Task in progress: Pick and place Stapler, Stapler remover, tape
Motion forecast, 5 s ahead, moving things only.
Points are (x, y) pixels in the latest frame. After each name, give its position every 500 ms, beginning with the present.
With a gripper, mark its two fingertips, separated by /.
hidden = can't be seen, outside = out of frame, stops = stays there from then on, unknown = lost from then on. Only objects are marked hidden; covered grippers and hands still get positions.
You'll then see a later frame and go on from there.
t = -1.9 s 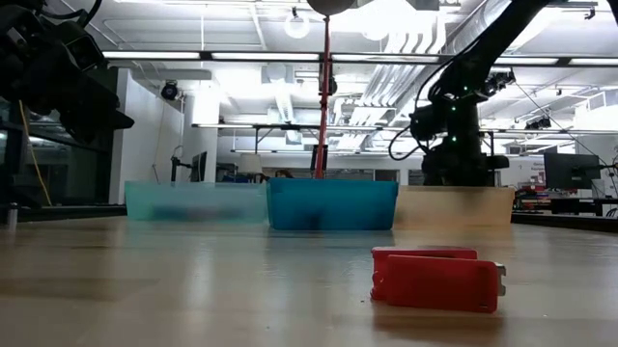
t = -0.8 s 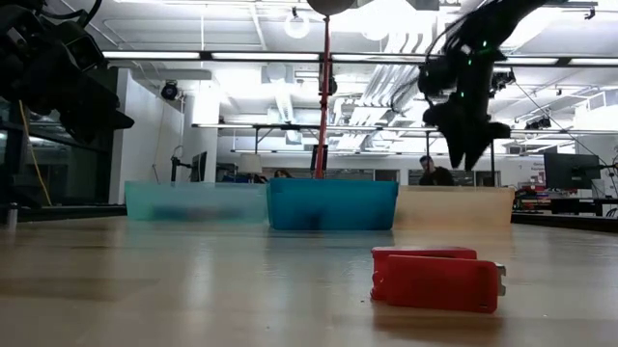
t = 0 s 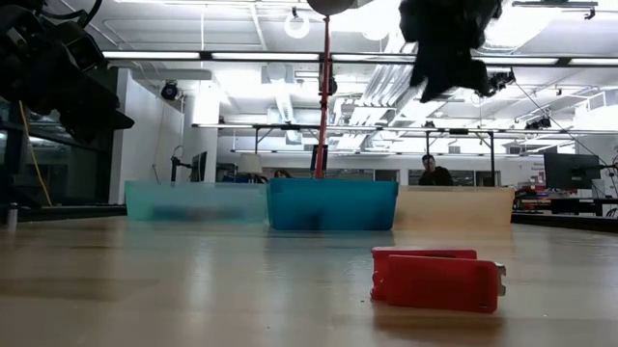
small red stapler: (437, 280) (437, 280) (437, 280) (437, 280) (433, 277) (427, 274) (415, 269) (398, 249) (408, 215) (418, 181) (424, 163)
robot's right gripper: (414, 91)/(422, 105) (386, 5)/(379, 38) (432, 68)/(399, 107) (489, 132)/(391, 180) (472, 252)/(391, 249) (467, 276)/(401, 264) (432, 302)/(396, 291) (398, 251)/(391, 254) (403, 159)/(405, 161) (414, 142)/(417, 142) (423, 179)/(428, 179)

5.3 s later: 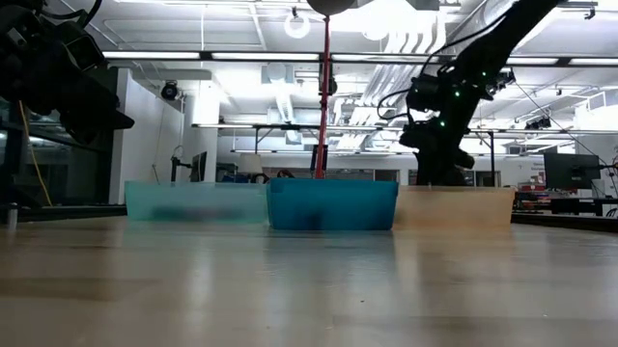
robot's right gripper: (418, 188)/(423, 188) (420, 190)/(424, 191) (417, 189)/(424, 191) (405, 170)/(420, 179) (415, 61)/(423, 79) (424, 40)/(435, 61) (453, 7)/(446, 40) (487, 5)/(472, 38) (498, 20)/(480, 52) (492, 65)/(478, 90) (491, 66)/(478, 90)

